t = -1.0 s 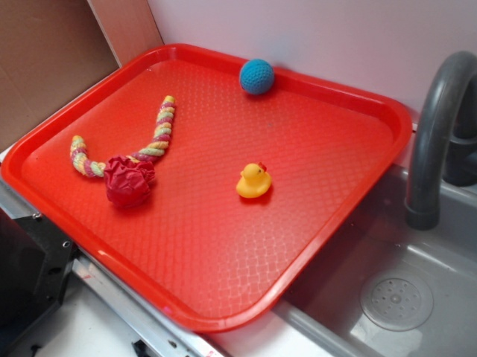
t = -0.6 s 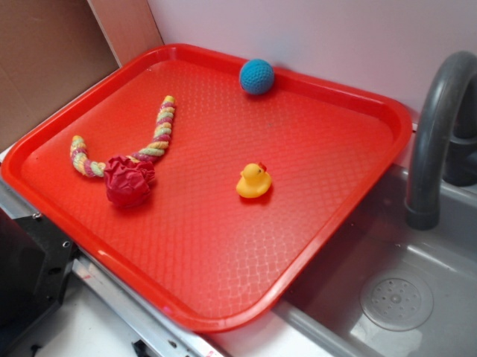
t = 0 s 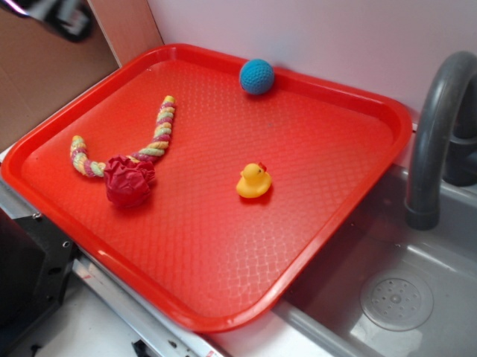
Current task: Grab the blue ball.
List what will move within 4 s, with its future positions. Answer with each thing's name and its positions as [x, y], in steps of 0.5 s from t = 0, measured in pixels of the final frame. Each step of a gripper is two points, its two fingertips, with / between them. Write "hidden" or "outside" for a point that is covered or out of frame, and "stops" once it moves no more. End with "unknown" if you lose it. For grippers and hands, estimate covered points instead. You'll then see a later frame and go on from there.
blue ball: [256, 77] [256, 77] [256, 77] [255, 75] [255, 73] [254, 73] [236, 66] [195, 48] [121, 30]
robot's right gripper: [44, 3]/[84, 19] [148, 43]/[191, 55] [197, 68]/[239, 79] [220, 71]/[261, 83] [235, 67]/[275, 80] [250, 66]/[282, 78] [247, 65]/[270, 74] [204, 51]/[228, 55] [133, 36]/[158, 37]

